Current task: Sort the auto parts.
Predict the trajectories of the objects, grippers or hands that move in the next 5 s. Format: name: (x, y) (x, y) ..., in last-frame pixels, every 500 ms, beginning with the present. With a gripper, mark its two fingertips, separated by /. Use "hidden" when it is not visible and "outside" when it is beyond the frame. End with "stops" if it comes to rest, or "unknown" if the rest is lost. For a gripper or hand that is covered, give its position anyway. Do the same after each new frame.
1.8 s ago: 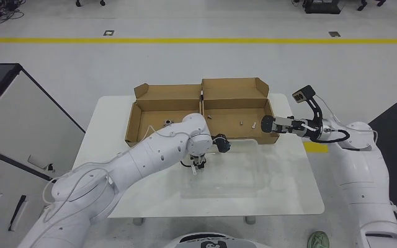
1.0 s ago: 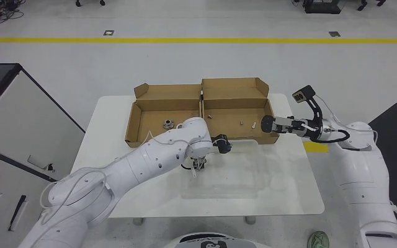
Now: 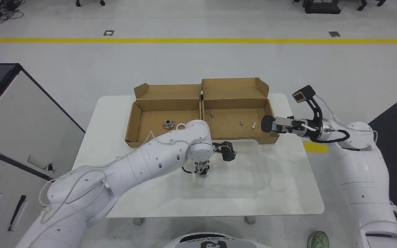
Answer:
silver metal ring: (202, 171) (203, 171) (204, 171) (207, 168) (210, 165) (213, 162) (218, 156) (227, 128) (214, 114) (178, 95) (176, 88)
robot's left gripper: (201, 161)/(203, 175) (200, 158)/(202, 172) (201, 161)/(203, 173) (202, 167)/(202, 167) (208, 162)/(209, 162) (212, 156)/(212, 156) (213, 155)/(213, 155) (231, 119)/(232, 119) (224, 106)/(223, 106) (195, 89)/(194, 89) (199, 84)/(198, 85)

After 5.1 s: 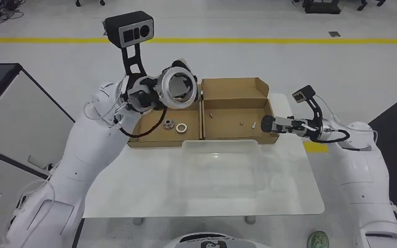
silver metal ring: (177, 87) (144, 76) (154, 82) (143, 82) (151, 83) (154, 85) (138, 78) (163, 85) (187, 92) (195, 99) (178, 108)
robot's left gripper: (195, 82)/(194, 82) (148, 60)/(147, 60) (199, 86)/(199, 87) (131, 61)/(130, 62) (189, 84)/(189, 84) (162, 74)/(161, 74) (151, 69)/(150, 69) (201, 80)/(201, 80) (209, 96)/(209, 96) (191, 91)/(191, 91) (171, 100)/(171, 100)

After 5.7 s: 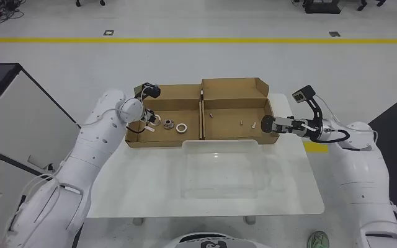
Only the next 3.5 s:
silver metal ring: (155, 120) (155, 124) (155, 127) (156, 129) stops
robot's left gripper: (151, 118)/(152, 119) (151, 123)/(151, 123) (151, 126)/(151, 126) (141, 119)/(163, 129) (152, 103)/(178, 114) (181, 95)/(205, 105) (189, 104)/(200, 109) (190, 106)/(199, 110)

